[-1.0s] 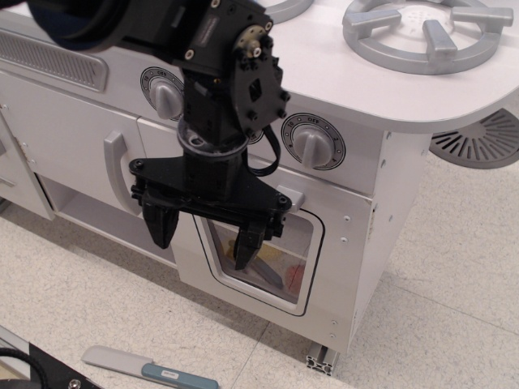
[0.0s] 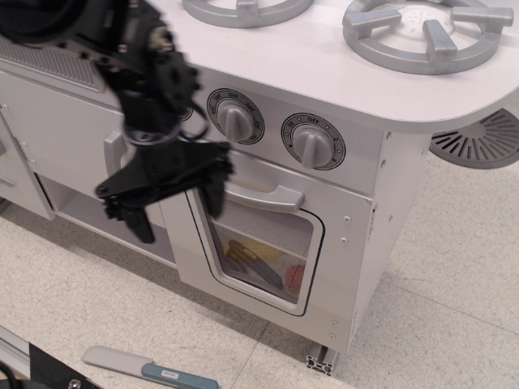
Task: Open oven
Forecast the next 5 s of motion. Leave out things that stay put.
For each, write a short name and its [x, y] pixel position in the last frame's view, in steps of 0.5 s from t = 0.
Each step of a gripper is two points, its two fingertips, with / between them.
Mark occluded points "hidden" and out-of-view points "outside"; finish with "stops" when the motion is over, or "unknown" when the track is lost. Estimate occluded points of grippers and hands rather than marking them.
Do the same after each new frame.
white oven door with window: [259, 237] [259, 237] [259, 237] [259, 237] [253, 248] [244, 267] [240, 281] [240, 283] [241, 289] [259, 322] [302, 335]
black robot gripper: [150, 241]/[216, 216] [159, 224]/[206, 185] [181, 221]/[218, 177] [194, 227]/[232, 181] [180, 240]/[223, 197] [141, 246]/[196, 212] [122, 180]/[185, 159] [137, 205]/[195, 187] [139, 246]/[201, 227] [182, 302]/[240, 272] [222, 343]/[278, 301]

